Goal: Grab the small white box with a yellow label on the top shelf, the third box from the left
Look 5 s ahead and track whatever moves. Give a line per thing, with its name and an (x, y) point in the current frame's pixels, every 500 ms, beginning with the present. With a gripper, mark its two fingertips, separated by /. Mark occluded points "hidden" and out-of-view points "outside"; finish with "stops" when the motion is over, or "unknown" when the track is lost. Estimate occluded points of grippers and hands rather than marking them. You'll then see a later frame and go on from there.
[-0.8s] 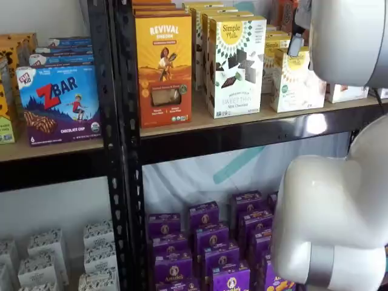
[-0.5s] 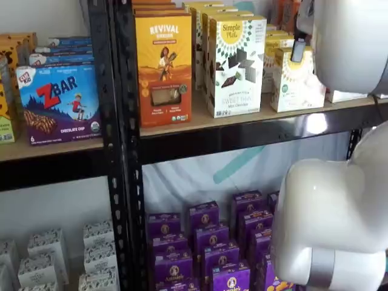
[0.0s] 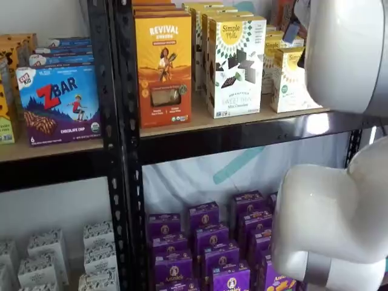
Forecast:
small white box with yellow label: (298, 80) (298, 80) (298, 80) (298, 80) (298, 80) (298, 80) (299, 80) (299, 81) (301, 82) (304, 79) (309, 87)
robot gripper: (288, 41)/(301, 66) (288, 44)/(301, 70) (288, 47)/(302, 75) (292, 51)/(306, 76) (292, 55)/(305, 77) (293, 60)/(303, 79) (295, 65)/(301, 79) (297, 69)/(301, 77) (299, 68)/(303, 76) (303, 65)/(307, 74) (309, 72)/(313, 81)

